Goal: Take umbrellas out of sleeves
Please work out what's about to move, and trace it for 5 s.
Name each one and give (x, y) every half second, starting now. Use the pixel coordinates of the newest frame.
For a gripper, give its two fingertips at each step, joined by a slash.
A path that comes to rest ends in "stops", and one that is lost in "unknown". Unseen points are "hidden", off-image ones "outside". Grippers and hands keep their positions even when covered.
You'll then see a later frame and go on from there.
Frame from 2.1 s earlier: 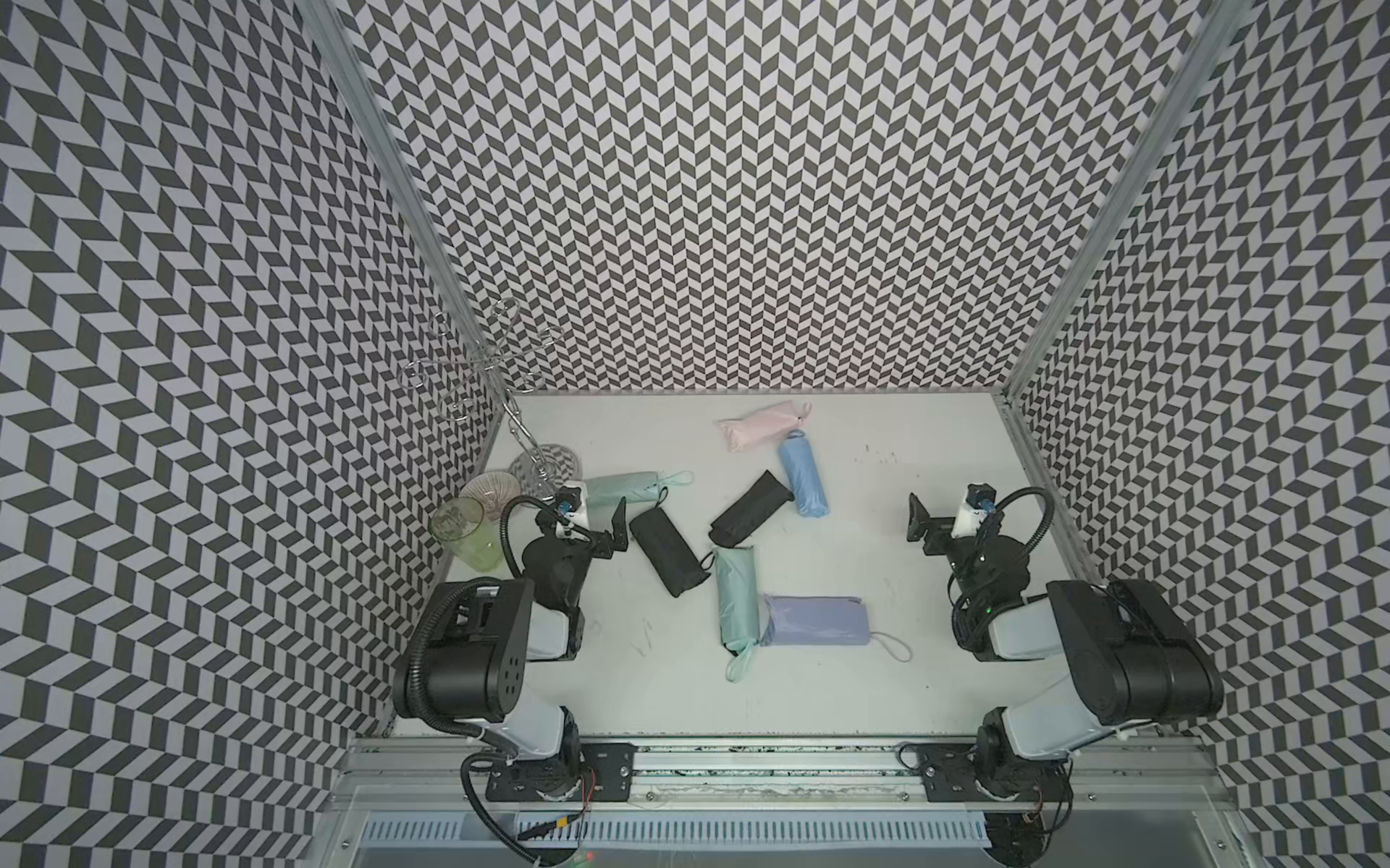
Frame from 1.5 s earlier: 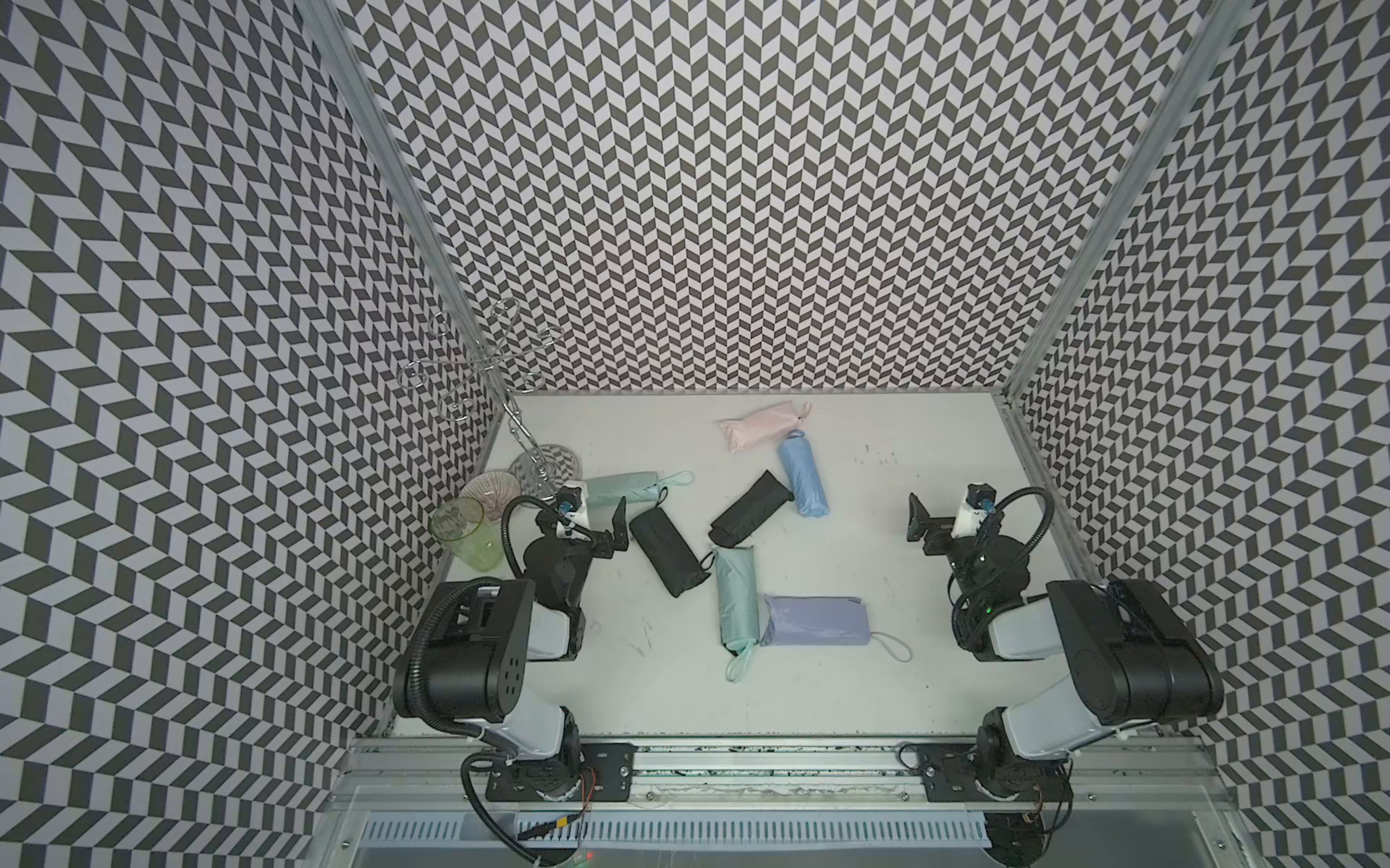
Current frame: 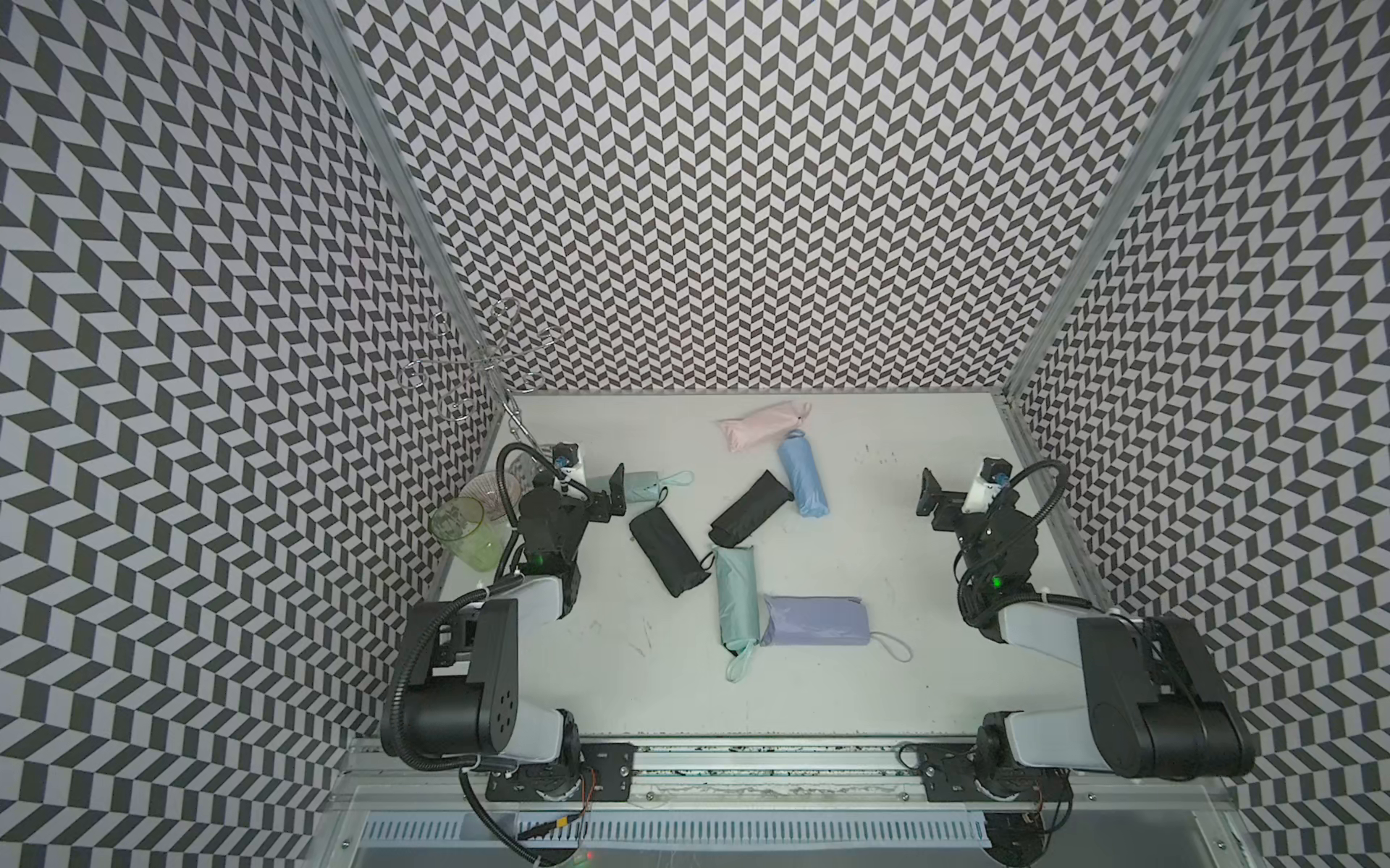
mint green umbrella sleeve: (738, 599) (738, 599) (738, 599) (738, 599) (738, 599) (737, 599) (736, 599) (730, 560) (728, 436) (729, 459) (732, 471)
mint green folded umbrella: (738, 603) (738, 603) (738, 603) (738, 603) (738, 603) (737, 603) (736, 603) (732, 564) (730, 441) (731, 464) (734, 475)
robot's left gripper: (571, 463)/(624, 467) (635, 454)/(688, 456) (669, 505)/(719, 510) (700, 565)/(750, 576) (711, 587)/(759, 593) (721, 583)/(763, 587) (733, 582)/(754, 583) (727, 537)/(744, 532) (720, 424)/(727, 413) (718, 456)/(726, 441) (726, 468)/(736, 453)
robot's right gripper: (927, 470)/(984, 475) (908, 397)/(959, 406) (809, 494)/(853, 489) (815, 526)/(859, 524) (814, 527)/(857, 524) (813, 532)/(854, 529) (814, 530)/(855, 526) (813, 508)/(853, 506) (807, 460)/(825, 475) (761, 519)/(790, 503) (729, 508)/(766, 484)

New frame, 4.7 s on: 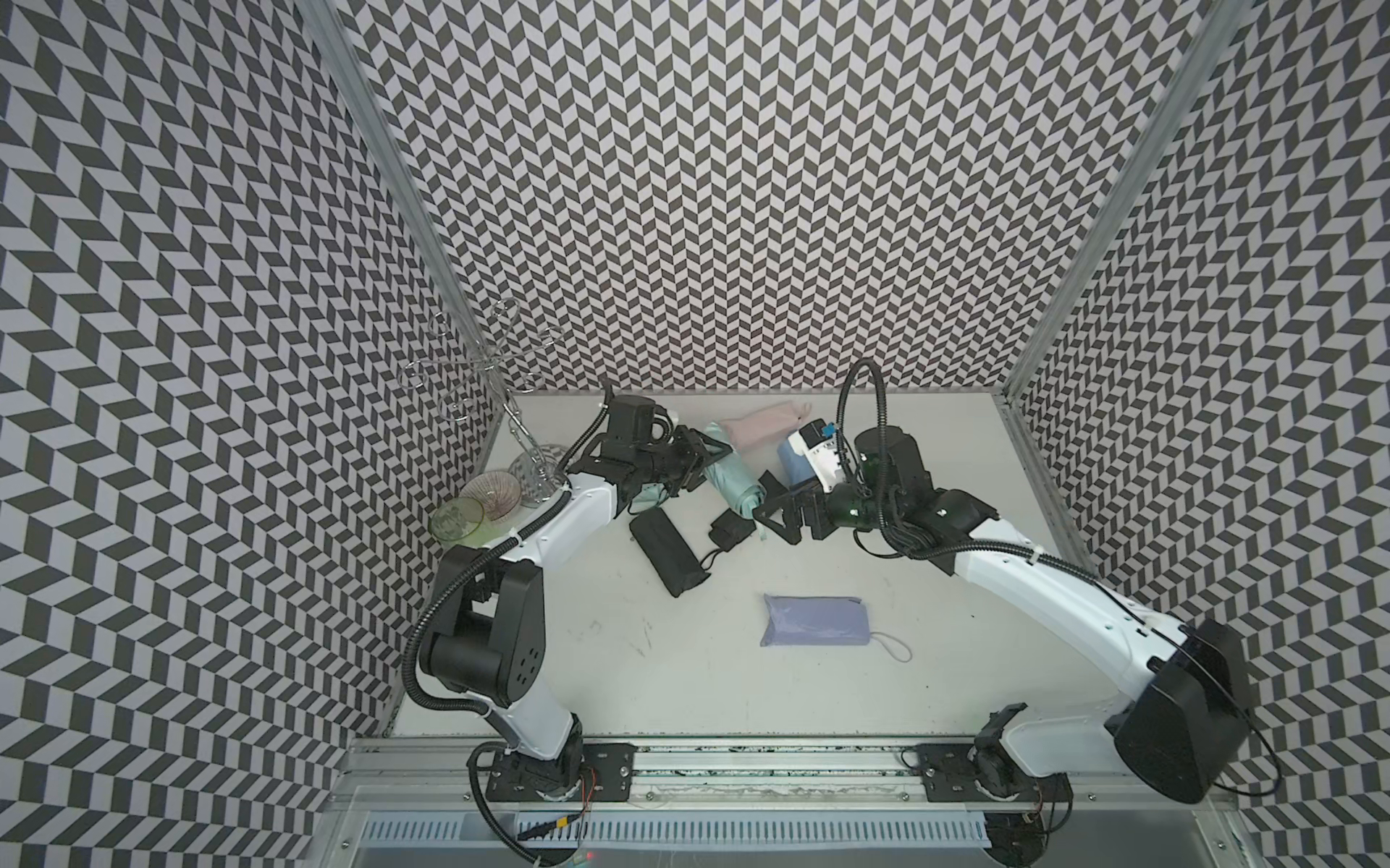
mint green umbrella sleeve: (730, 469) (734, 473) (740, 474) (760, 470) (776, 473) (766, 485) (764, 475) (765, 461) stops
mint green folded umbrella: (732, 473) (736, 476) (742, 477) (762, 472) (778, 475) (768, 487) (768, 477) (769, 464) stops
robot's left gripper: (722, 464)/(731, 449) (728, 470)/(738, 455) (730, 471)/(740, 456) (725, 470)/(754, 439) (723, 449)/(741, 435) (743, 469)/(754, 460) (748, 472)/(750, 468) (744, 460)/(746, 453) stops
robot's right gripper: (754, 513)/(788, 493) (723, 510)/(760, 487) (738, 501)/(754, 492) (769, 492)/(781, 492) (784, 484)/(786, 488) (771, 498)/(771, 501) (770, 498)/(771, 501) (827, 457)/(840, 460) (820, 481)/(825, 485) stops

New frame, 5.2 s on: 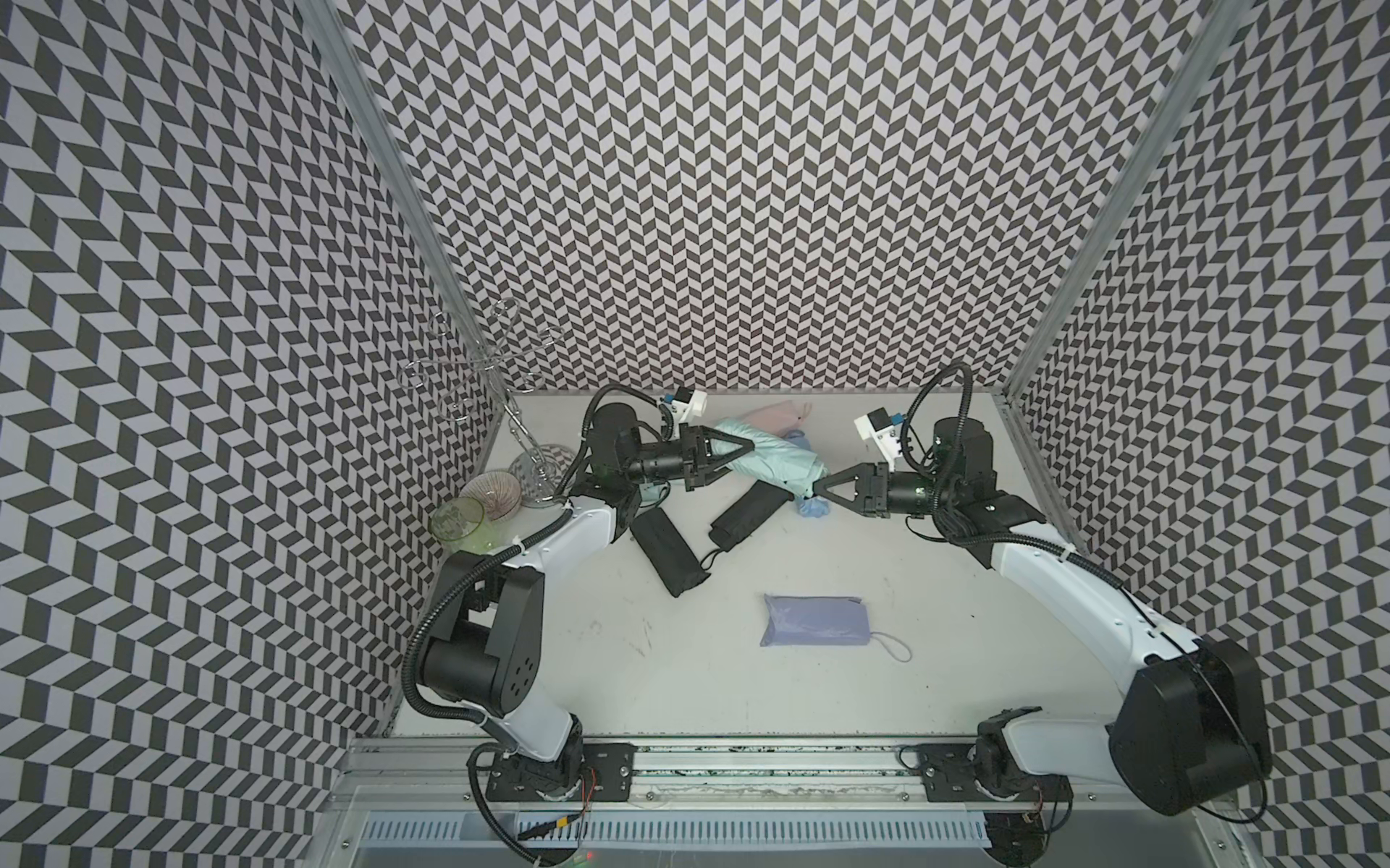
robot's left gripper: (752, 455)/(753, 447) (755, 456)/(756, 448) (755, 454)/(757, 446) (760, 452)/(762, 445) (760, 461)/(764, 444) (752, 466)/(765, 443) (710, 453)/(727, 439) (707, 451)/(720, 441) (712, 455)/(724, 444) stops

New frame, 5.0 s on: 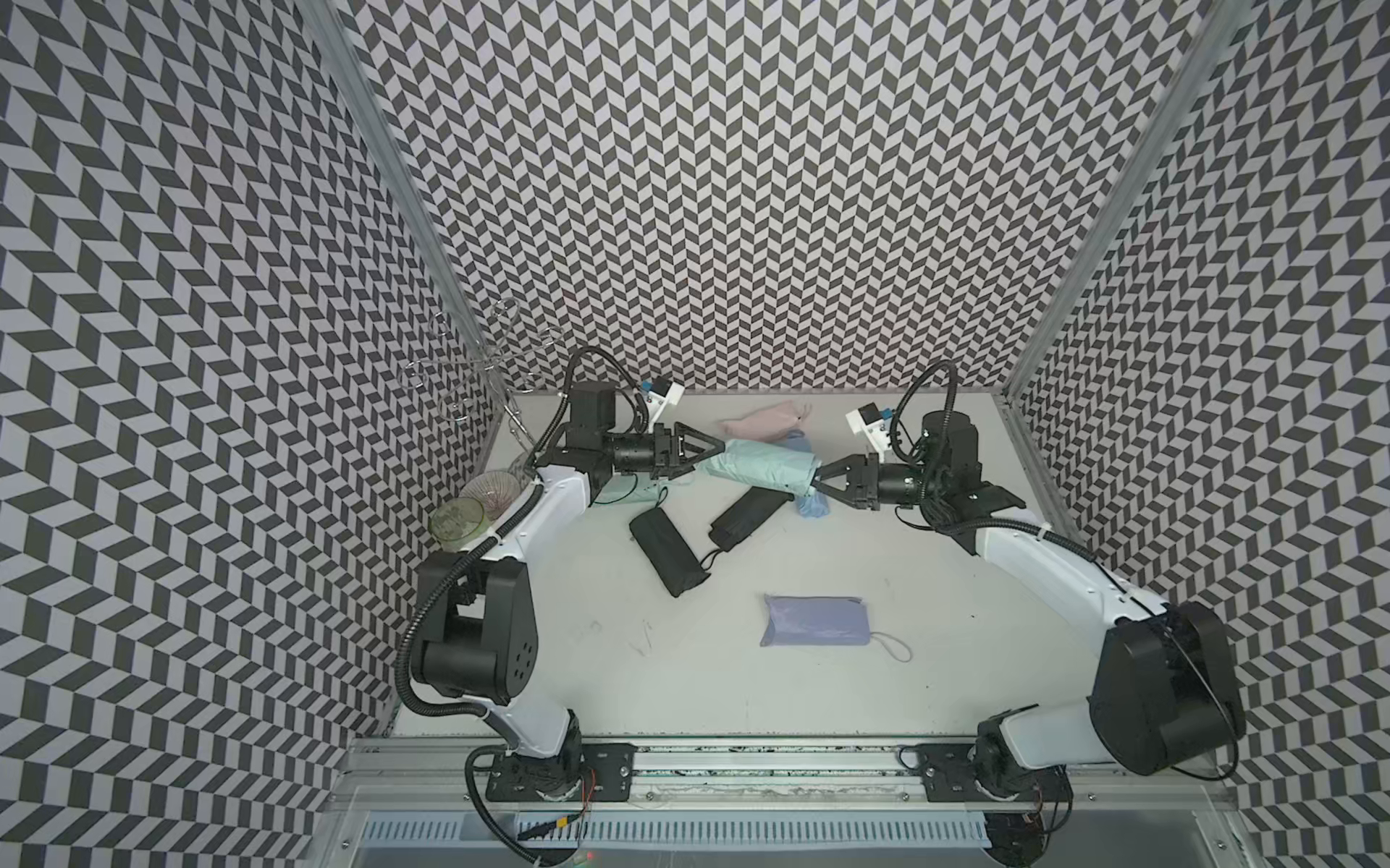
mint green umbrella sleeve: (762, 467) (765, 463) (763, 462) (748, 459) (726, 449) (741, 461) (821, 501) (863, 511) stops
mint green folded umbrella: (767, 467) (770, 463) (768, 462) (774, 462) (787, 457) (835, 438) (888, 412) (900, 428) (906, 443) (896, 464) (882, 499)
robot's left gripper: (717, 456)/(725, 447) (717, 454)/(719, 452) (713, 452)/(713, 451) (703, 448)/(704, 447) (680, 439)/(680, 439) (678, 441)/(678, 441) (796, 480)/(796, 480) (852, 487)/(853, 486) (841, 497)/(861, 491) (801, 471)/(837, 468) (733, 528)/(773, 530)
robot's right gripper: (805, 478)/(808, 482) (807, 473)/(810, 477) (808, 474)/(811, 478) (812, 473)/(815, 477) (831, 470)/(834, 473) (872, 433)/(878, 437) (907, 422)/(916, 429) (920, 437)/(930, 445) (924, 449)/(934, 458) (925, 453)/(934, 461) (899, 522)/(908, 531)

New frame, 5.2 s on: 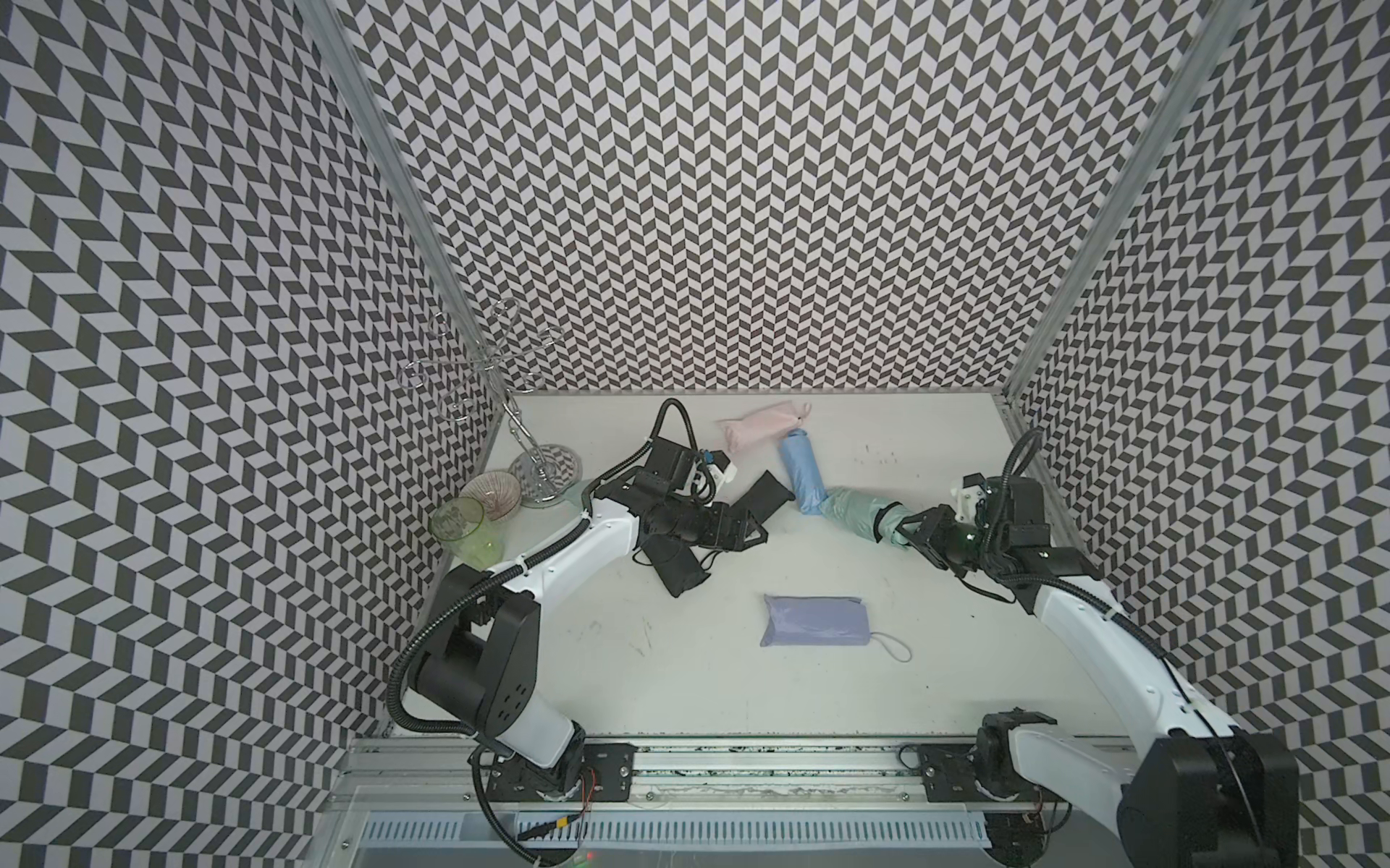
mint green umbrella sleeve: (869, 516) (869, 516) (867, 506) (864, 493) stops
lavender sleeved umbrella: (817, 621) (817, 621) (817, 621) (817, 621) (817, 621) (817, 620) (817, 618) (817, 618) (818, 616) (816, 597) (810, 582)
robot's left gripper: (726, 535)/(766, 537) (725, 538)/(765, 538) (718, 552)/(758, 555) (713, 559)/(751, 561) (692, 547)/(730, 542) (679, 546)/(717, 540) (676, 546)/(714, 539) (676, 547)/(714, 539) (676, 548)/(714, 540) (702, 546)/(732, 537) (733, 533)/(755, 528)
robot's right gripper: (896, 524)/(905, 533) (894, 523)/(901, 531) (886, 527)/(894, 536) (893, 521)/(922, 546) (796, 575)/(824, 532) (814, 634)/(818, 574) (814, 646)/(813, 588) (810, 649)/(811, 591) (807, 634)/(808, 605) (807, 610)/(812, 581) (797, 599)/(802, 570)

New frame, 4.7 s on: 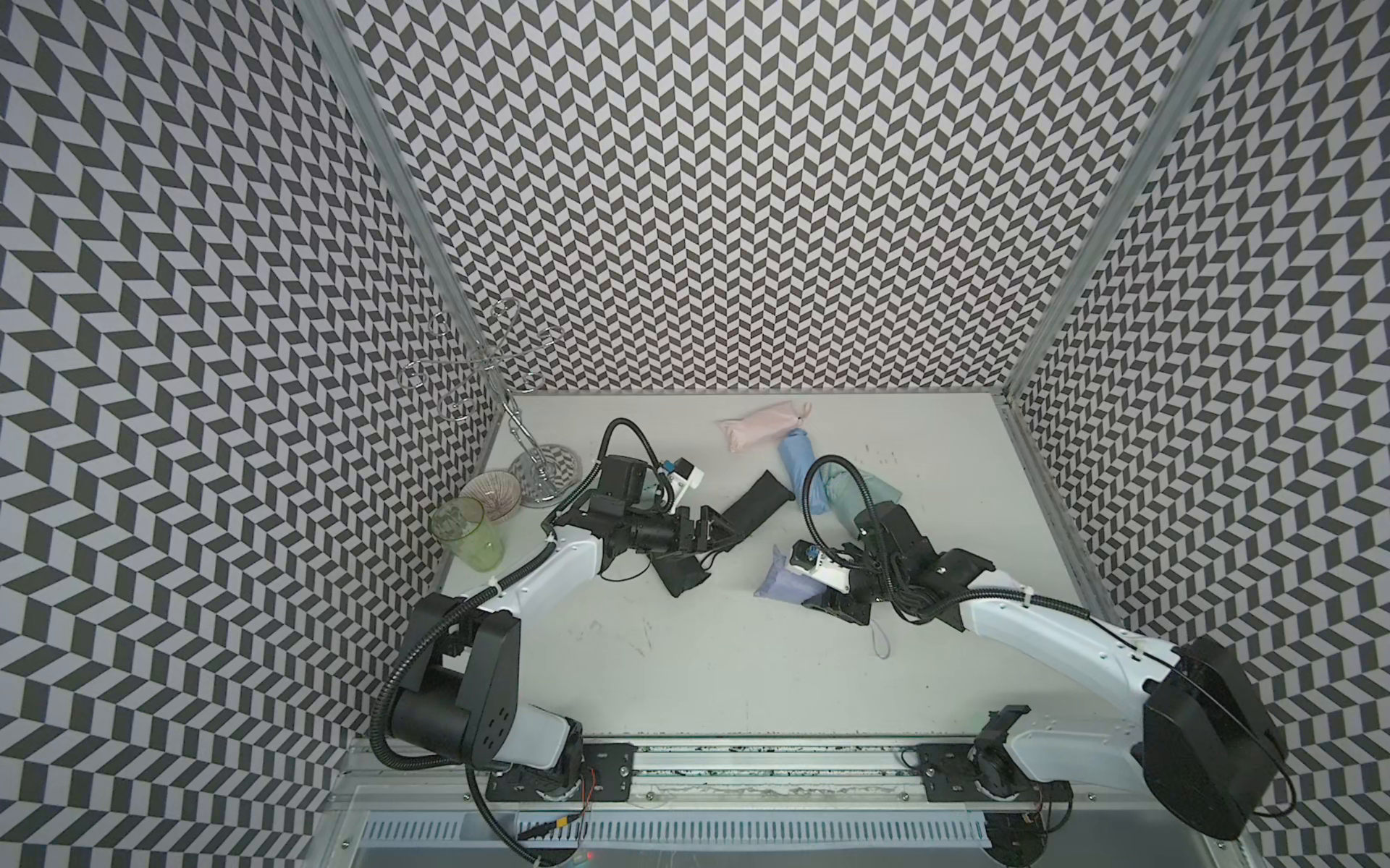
lavender sleeved umbrella: (814, 586) (807, 580) (799, 573) (791, 565) (781, 546) (785, 517) (797, 509) (801, 512) (803, 513) (807, 516) (805, 526)
robot's left gripper: (716, 543)/(742, 534) (741, 538)/(763, 535) (759, 555)/(780, 554) (773, 560)/(787, 559) (773, 557)/(778, 555) (762, 516)/(765, 512) (774, 496)/(775, 495) (782, 505)/(781, 504) stops
robot's right gripper: (804, 603)/(809, 575) (796, 600)/(800, 571) (786, 586)/(791, 557) (783, 588)/(787, 559) (781, 584)/(794, 537) (862, 472)/(884, 469) (867, 507)/(870, 517) (860, 520)/(861, 525) (858, 534)/(857, 538) stops

